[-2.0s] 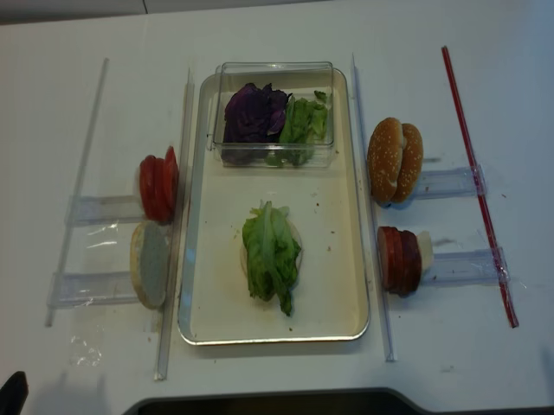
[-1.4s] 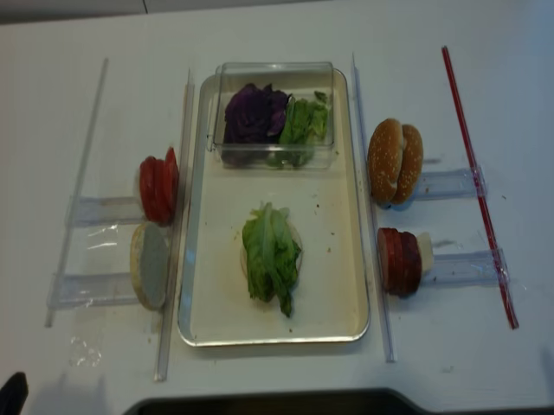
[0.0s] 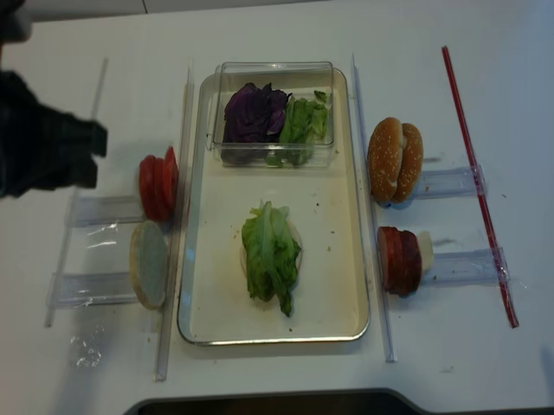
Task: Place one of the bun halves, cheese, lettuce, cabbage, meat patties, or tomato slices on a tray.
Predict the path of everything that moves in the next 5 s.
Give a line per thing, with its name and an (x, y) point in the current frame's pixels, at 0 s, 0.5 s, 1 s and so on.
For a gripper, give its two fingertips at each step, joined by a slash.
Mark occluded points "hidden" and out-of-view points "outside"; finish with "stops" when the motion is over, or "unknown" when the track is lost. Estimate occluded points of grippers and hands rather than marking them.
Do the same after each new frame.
red tomato slice: (171, 178) (171, 178) (171, 178) (171, 178) (170, 180) (170, 180) (171, 161) (167, 159) (159, 200) (191, 228) (238, 235)
black robot gripper: (54, 188)/(92, 185) (127, 151)/(164, 154) (153, 166)/(187, 171) (159, 177)/(193, 183) (164, 175)/(179, 179) (164, 174)/(178, 177) (164, 151)/(179, 154) (159, 150)/(172, 152) (149, 197)/(163, 198) (181, 229)/(195, 229) (230, 235)/(243, 235)

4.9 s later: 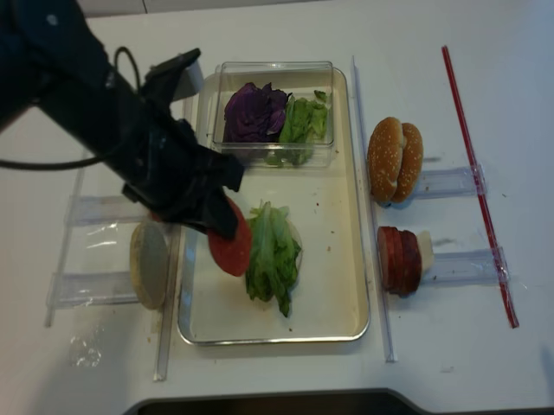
red tomato slice: (229, 236) (269, 232) (274, 238) (270, 241) (267, 242) stops
black robot gripper: (221, 237)/(234, 237) (261, 230)/(273, 229) (263, 235)/(275, 236) (257, 237)/(270, 238) (249, 244)/(264, 239) (240, 250)/(258, 241) (231, 233)/(251, 226) (222, 214)/(244, 209) (200, 191)/(223, 191) (148, 151)/(174, 154) (68, 153)/(98, 153)

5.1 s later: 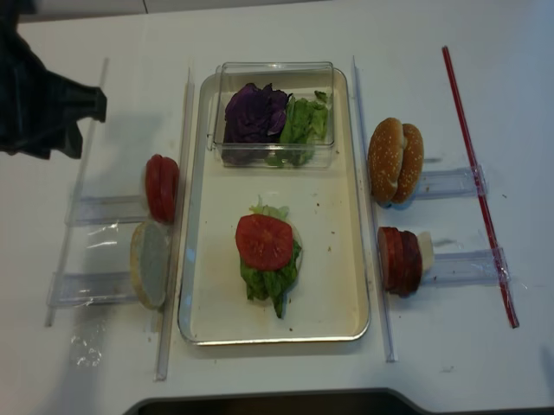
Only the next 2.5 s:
black robot gripper: (47, 158)/(78, 157) (49, 247)/(63, 236) (24, 332)/(37, 368) (11, 358)/(31, 396) (5, 365)/(33, 386) (0, 370)/(34, 377)

